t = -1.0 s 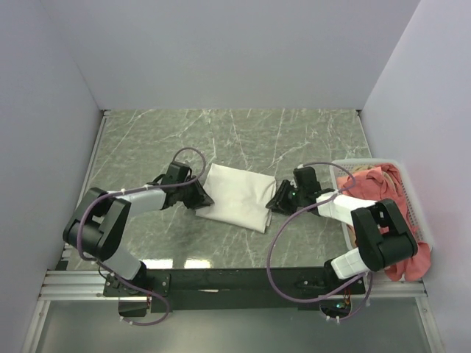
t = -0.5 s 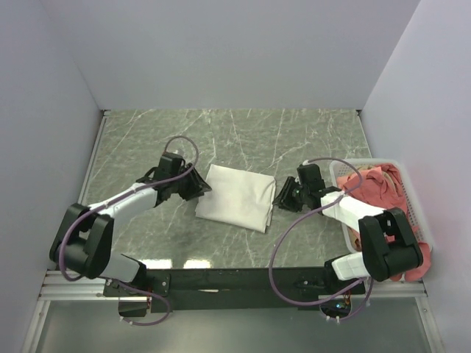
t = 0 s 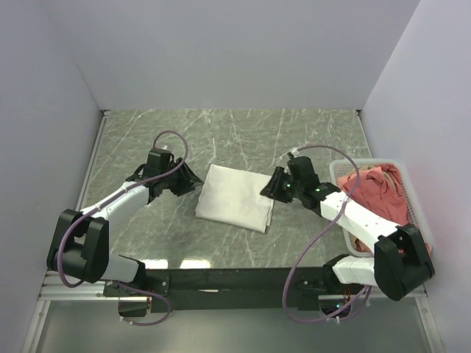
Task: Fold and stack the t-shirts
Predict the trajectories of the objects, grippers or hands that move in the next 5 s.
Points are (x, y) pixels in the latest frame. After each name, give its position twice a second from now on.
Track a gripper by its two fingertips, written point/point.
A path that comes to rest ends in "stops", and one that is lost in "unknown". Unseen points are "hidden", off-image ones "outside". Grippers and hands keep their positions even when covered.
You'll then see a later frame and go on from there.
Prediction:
folded white t-shirt: (236, 197) (236, 197) (236, 194) (238, 193) (241, 193) (198, 166) (157, 143) (150, 133) (141, 130) (136, 128) (136, 128)
robot's left gripper: (195, 188)/(202, 182) (188, 190)/(199, 182) (189, 200)/(202, 192) (202, 194)/(214, 188) (217, 190)/(217, 190) (178, 160)/(178, 160) (135, 141)/(135, 141) (126, 126)/(126, 126) (118, 122)/(118, 122) (112, 124)/(118, 122) (100, 112)/(115, 105)
robot's right gripper: (261, 193)/(267, 195) (248, 206)/(254, 208) (249, 200)/(254, 202) (254, 194)/(259, 195) (254, 186)/(260, 188) (260, 177)/(266, 178) (263, 176)/(269, 178) (267, 182)/(273, 183) stops

